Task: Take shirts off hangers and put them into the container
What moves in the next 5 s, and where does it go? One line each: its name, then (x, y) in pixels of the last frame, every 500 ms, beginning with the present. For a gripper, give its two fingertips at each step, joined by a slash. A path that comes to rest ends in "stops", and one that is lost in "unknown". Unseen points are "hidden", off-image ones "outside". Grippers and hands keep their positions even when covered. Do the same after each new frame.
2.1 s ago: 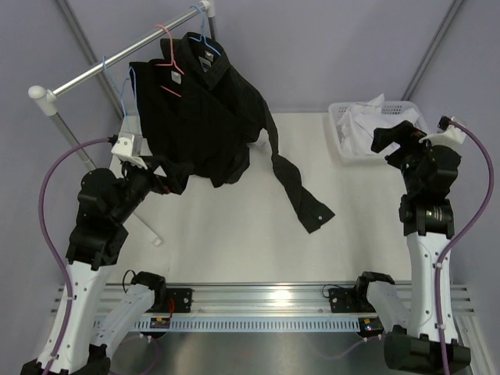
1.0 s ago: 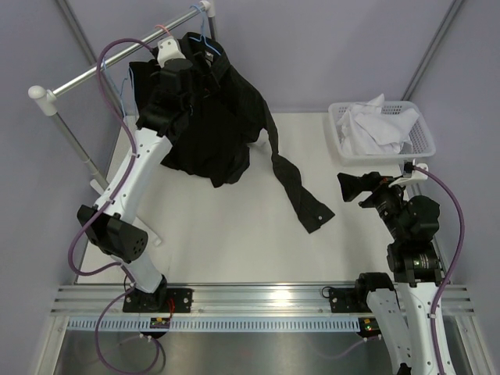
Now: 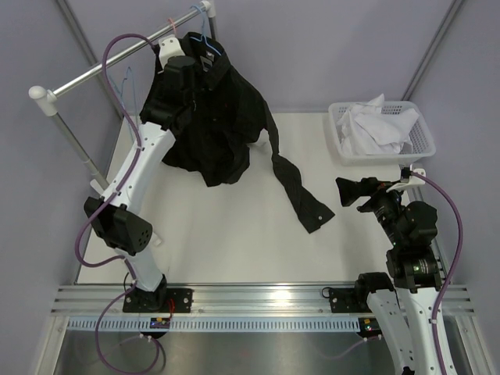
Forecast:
plain black shirt: (191, 133) (194, 143) (197, 153) (212, 150) (228, 179) (234, 191) (233, 192) (232, 193) (231, 192) (240, 187) (251, 186)
pink wire hanger: (178, 74) (177, 92) (177, 109) (204, 111) (247, 153) (260, 167) (259, 167) (259, 166) (259, 166) (261, 162) (264, 158)
robot's left gripper: (187, 82)/(188, 82) (171, 76)/(172, 75) (184, 122)/(185, 122) (207, 131)/(208, 131) (239, 167)/(239, 168) (252, 183)/(253, 183) (248, 185)/(249, 185) (248, 185)/(249, 185) (246, 182)/(247, 183) (214, 166)/(234, 180) (210, 184)/(231, 191)
robot's right gripper: (338, 178)/(362, 178) (339, 178)/(363, 178) (340, 178)/(364, 178) (340, 178)/(364, 178) (330, 180)/(353, 176) (298, 172)/(318, 161) (260, 162)/(277, 150) (253, 155)/(260, 150) (255, 152)/(255, 152) (281, 144)/(281, 144) (295, 129)/(295, 129)

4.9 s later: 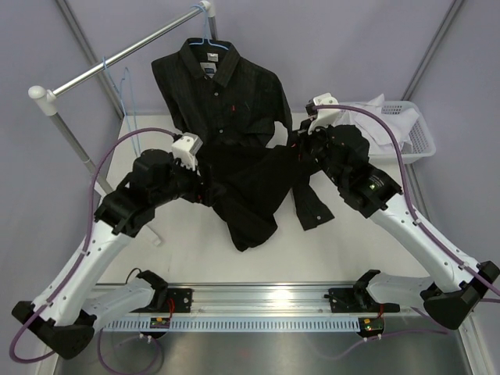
plain black shirt: (250, 186) (254, 186) (258, 187) (261, 188) (264, 190) (283, 200) (287, 203) stops
pink wire hanger: (264, 159) (265, 158) (274, 156) (284, 154) (293, 151) (295, 163) (281, 180) (277, 178) (267, 181) (256, 183) (215, 166)
robot's left gripper: (204, 180)/(226, 188) (216, 186)/(229, 188) (216, 184)/(216, 184) (194, 192)/(194, 192) (191, 207)/(191, 207) (186, 200)/(212, 207) (216, 181)/(235, 195) (239, 197)/(252, 207) (247, 205)/(248, 206) (235, 209)/(235, 209) (201, 196)/(201, 197)
robot's right gripper: (294, 131)/(294, 131) (293, 131)/(293, 131) (298, 131)/(298, 131) (313, 126)/(313, 126) (325, 126)/(325, 126) (316, 128)/(316, 128) (284, 156)/(284, 156) (276, 154)/(276, 154) (275, 151)/(275, 151) (268, 163)/(288, 145) (292, 184)/(315, 165)

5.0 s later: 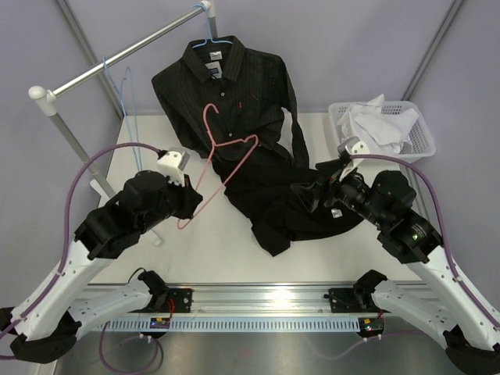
plain black shirt: (287, 203) (287, 203) (287, 203) (287, 203) (287, 203) (287, 203) (287, 202) (287, 202) (292, 181) (316, 149) (360, 130)
pink wire hanger: (215, 166) (159, 121) (152, 93) (149, 93) (149, 96) (154, 101) (155, 100) stops
robot's left gripper: (201, 196)/(201, 196) (160, 160)/(161, 160) (159, 136)/(160, 136) (152, 122)/(153, 122) (159, 134)/(160, 134) (139, 141)/(172, 133) (145, 136)/(180, 137) (168, 155)/(199, 162) (167, 152)/(198, 159) stops
robot's right gripper: (292, 184)/(315, 165) (295, 195)/(318, 179) (295, 197)/(318, 181) (293, 197)/(316, 182) (292, 198)/(315, 183) (292, 197)/(316, 184) (277, 206)/(301, 198) (267, 211)/(291, 210) (286, 200)/(286, 200) (357, 100)/(357, 100) (401, 50)/(401, 50)

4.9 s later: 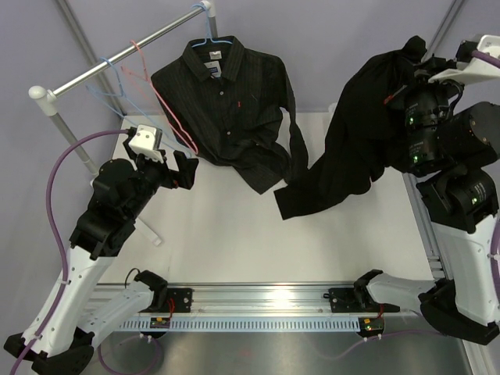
plain black shirt: (361, 131) (352, 125) (354, 139) (357, 150) (359, 152) stops
robot's right gripper: (400, 54)/(400, 54) (410, 42)/(410, 42) (423, 62)/(423, 62) (396, 108)/(396, 108) (391, 134)/(391, 134) (394, 110)/(411, 125) (361, 143)/(379, 159) (331, 180)/(349, 195) (328, 182)/(348, 194) (326, 185)/(343, 198) (316, 190)/(332, 204)

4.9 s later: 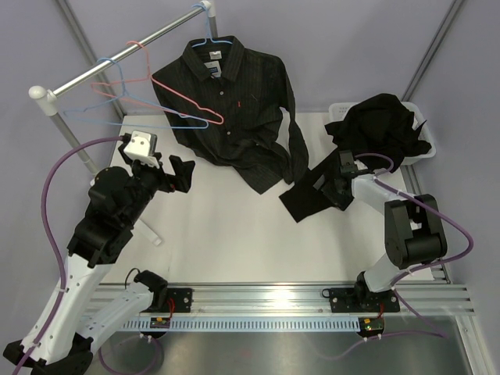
plain black shirt: (361, 151) (361, 151) (361, 151) (364, 146) (372, 136) (380, 126) (382, 124) (382, 127) (381, 130) stops
robot's right gripper: (317, 191)/(334, 205) (316, 189)/(330, 200) (308, 192)/(320, 203) (313, 198)/(314, 198) (322, 181)/(322, 181) (392, 99)/(392, 99) (400, 95)/(400, 95) (385, 135)/(385, 135) (393, 97)/(411, 114) (396, 128)/(414, 150) (388, 163)/(391, 185)

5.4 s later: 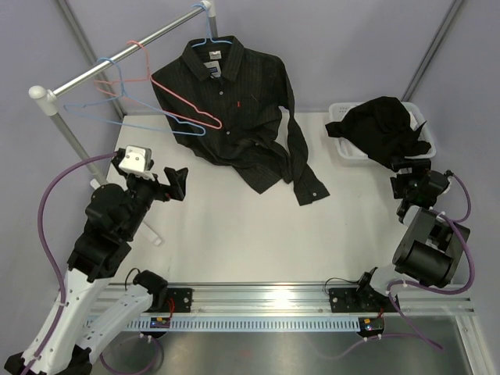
robot's left gripper: (154, 161)/(187, 168) (153, 161)/(186, 168) (153, 161)/(186, 168) (153, 161)/(186, 167) (153, 161)/(186, 167) (154, 161)/(186, 167) (154, 161)/(186, 167) (152, 161)/(185, 168) (127, 179)/(161, 183) (110, 201)/(145, 201) (119, 206)/(152, 206)
robot's right gripper: (393, 157)/(393, 177) (396, 155)/(397, 173) (392, 164)/(393, 176) (400, 159)/(400, 159) (411, 132)/(411, 132) (388, 143)/(388, 143) (390, 137)/(399, 149) (424, 95)/(443, 117) (429, 131)/(461, 149) (386, 176)/(418, 183) (382, 186)/(414, 190)

